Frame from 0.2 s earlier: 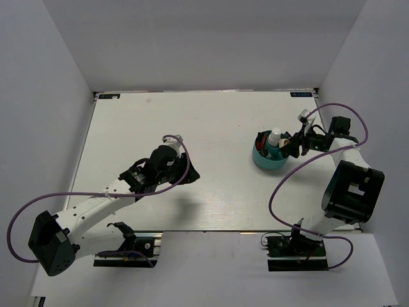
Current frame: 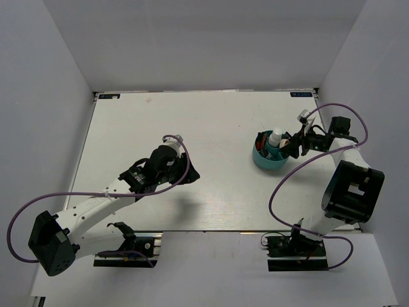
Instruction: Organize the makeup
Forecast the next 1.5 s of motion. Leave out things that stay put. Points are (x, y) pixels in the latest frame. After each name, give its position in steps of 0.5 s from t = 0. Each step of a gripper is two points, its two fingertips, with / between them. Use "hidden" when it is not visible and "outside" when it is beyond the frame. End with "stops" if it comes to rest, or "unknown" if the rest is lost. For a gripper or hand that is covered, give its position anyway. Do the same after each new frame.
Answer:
beige makeup sponge: (284, 143) hidden (284, 153) (284, 153)
robot's right gripper: (280, 149)/(287, 141) (280, 150)/(287, 141) (284, 153)/(291, 143) (288, 152)/(300, 140)

